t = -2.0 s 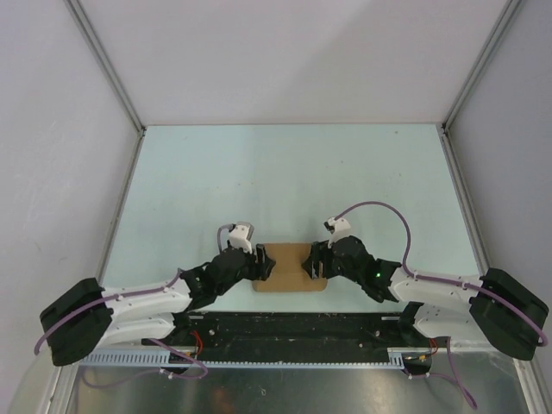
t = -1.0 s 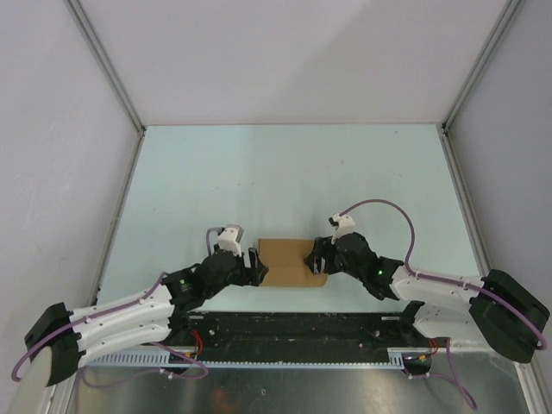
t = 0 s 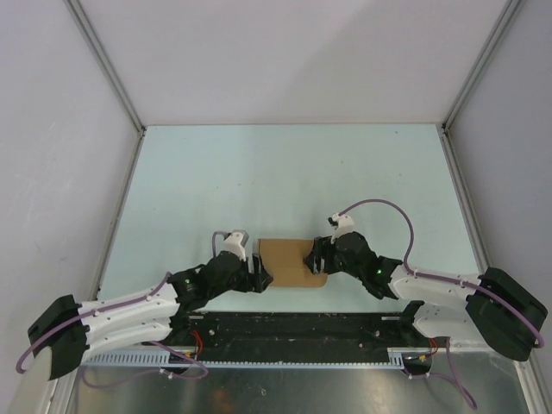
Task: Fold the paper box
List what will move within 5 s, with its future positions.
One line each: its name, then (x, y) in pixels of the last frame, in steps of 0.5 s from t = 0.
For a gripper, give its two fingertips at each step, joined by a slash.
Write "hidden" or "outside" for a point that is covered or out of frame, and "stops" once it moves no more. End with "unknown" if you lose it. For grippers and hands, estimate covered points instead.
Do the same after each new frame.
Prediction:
robot's left gripper: (251, 275)/(271, 278) (258, 272)/(277, 276) (261, 273)/(275, 276) (262, 275)/(271, 277) (260, 273)/(274, 276) (255, 271)/(270, 274) (249, 267)/(266, 269) (248, 258)/(267, 260) (254, 254)/(273, 256) (257, 251)/(276, 254) (252, 253)/(270, 256)
robot's right gripper: (305, 259)/(321, 256) (305, 259)/(321, 256) (305, 259)/(322, 255) (306, 258)/(322, 255) (306, 259)/(322, 255) (307, 256)/(324, 253) (315, 257)/(334, 255) (318, 265)/(337, 263) (317, 269)/(336, 266) (320, 266)/(339, 264) (317, 253)/(335, 252)

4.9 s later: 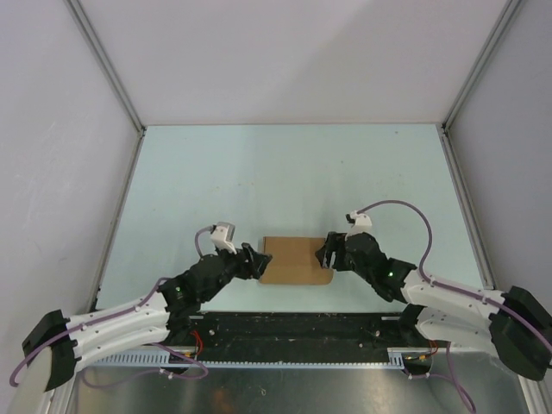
robot's left gripper: (252, 252)/(270, 255) (252, 261)/(270, 265) (254, 270)/(272, 274) (258, 271)/(275, 276) (263, 273)/(277, 277) stops

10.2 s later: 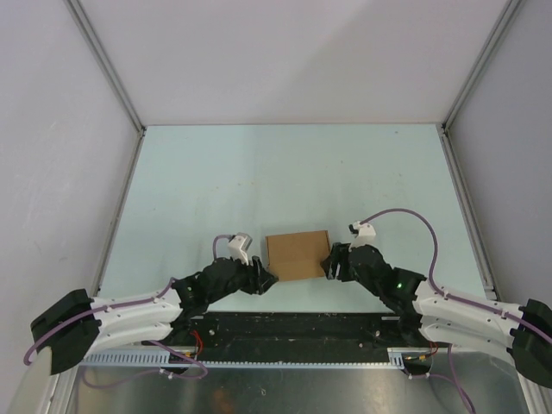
robot's right gripper: (322, 262)/(339, 261) (324, 247)/(339, 247) (319, 246)/(333, 245) (319, 246)/(331, 246) (319, 246)/(331, 245) (319, 245)/(330, 245) (318, 245)/(332, 245) (324, 246)/(341, 245) (325, 260)/(342, 258) (322, 263)/(338, 261) (321, 262)/(334, 259)

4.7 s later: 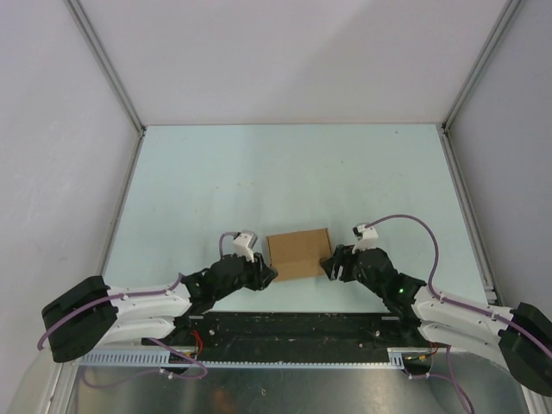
robot's right gripper: (322, 262)/(337, 260) (321, 262)/(333, 260) (323, 262)/(331, 260) (326, 261)/(329, 261) (324, 266)/(329, 265) (321, 269)/(329, 268) (322, 272)/(330, 271) (323, 271)/(329, 270) (323, 268)/(329, 267) stops

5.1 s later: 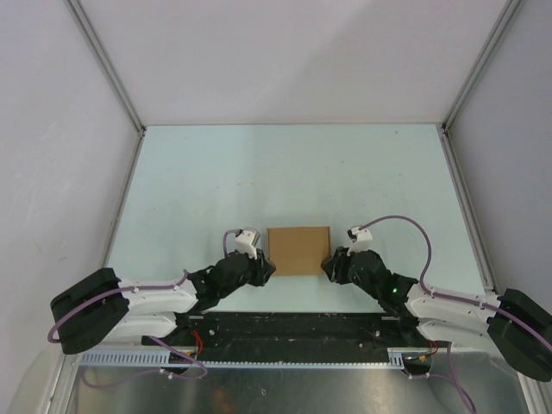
robot's left gripper: (270, 266)/(274, 267) (267, 258)/(277, 261) (258, 246)/(269, 249) (291, 215)/(298, 219) (307, 219)/(313, 223) (310, 224)/(315, 228) stops
robot's right gripper: (322, 265)/(329, 264) (322, 257)/(334, 254) (326, 257)/(339, 255) (332, 255)/(343, 254) (336, 258)/(343, 258) (331, 259)/(339, 259) (330, 263)/(336, 262) stops

